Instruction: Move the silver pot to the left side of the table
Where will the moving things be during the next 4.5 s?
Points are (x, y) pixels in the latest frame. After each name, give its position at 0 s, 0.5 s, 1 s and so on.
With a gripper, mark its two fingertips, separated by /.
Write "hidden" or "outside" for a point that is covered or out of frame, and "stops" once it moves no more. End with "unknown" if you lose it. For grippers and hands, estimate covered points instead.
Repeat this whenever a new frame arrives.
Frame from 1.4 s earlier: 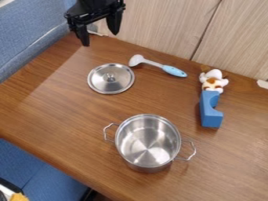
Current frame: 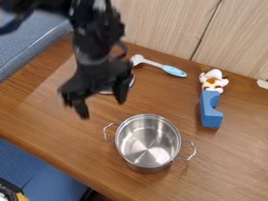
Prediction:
silver pot: (148, 143) (148, 143) (148, 143) (152, 144) (153, 141) (140, 124) (104, 92) (70, 93) (68, 95) (65, 97)
black robot gripper: (85, 118)/(121, 104) (95, 144)/(132, 132) (103, 162)/(139, 153) (114, 163)/(137, 157) (120, 157)/(131, 153) (107, 137)/(117, 133) (74, 110)/(82, 106) (49, 112)/(57, 107) (48, 118)/(56, 112) (40, 124)/(61, 110)

